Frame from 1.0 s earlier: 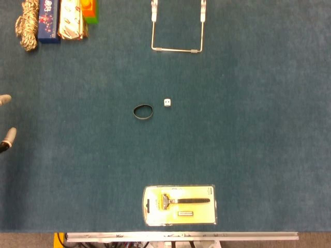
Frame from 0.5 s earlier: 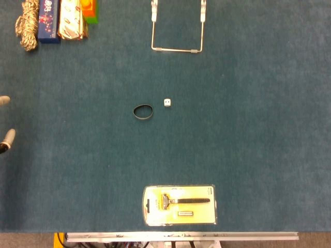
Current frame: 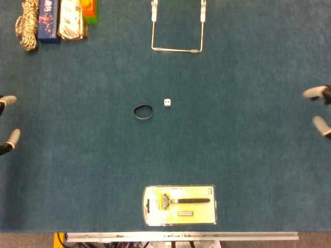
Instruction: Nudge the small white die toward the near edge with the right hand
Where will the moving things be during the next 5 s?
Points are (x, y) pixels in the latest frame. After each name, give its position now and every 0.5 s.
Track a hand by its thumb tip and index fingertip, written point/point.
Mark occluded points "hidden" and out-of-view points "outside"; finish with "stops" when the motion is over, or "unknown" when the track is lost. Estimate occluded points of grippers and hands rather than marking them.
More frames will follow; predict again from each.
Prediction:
small white die: (167, 102) (167, 102) (167, 102) (167, 102) (167, 102) (167, 102) (168, 104) (169, 109) (170, 113) (170, 115) (171, 120)
right robot hand: (314, 118)/(304, 94) (253, 109)/(225, 95) (212, 101)/(184, 89) (193, 99)/(177, 97) (184, 98)/(171, 96) (178, 98)/(167, 96) (177, 101)/(166, 99) (179, 106)/(168, 104) (180, 108)/(168, 106) (180, 110)/(168, 108) (183, 118)/(171, 115)

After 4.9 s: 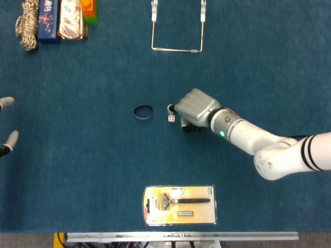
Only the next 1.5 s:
small white die: (171, 118) (172, 126) stops
left robot hand: (17, 131)/(14, 100) (19, 132)/(16, 100) (11, 128)/(6, 96) (9, 125)/(3, 94)
right robot hand: (183, 116)/(171, 114) (186, 126)/(172, 122) (220, 104)/(206, 91) (269, 94)/(265, 63)

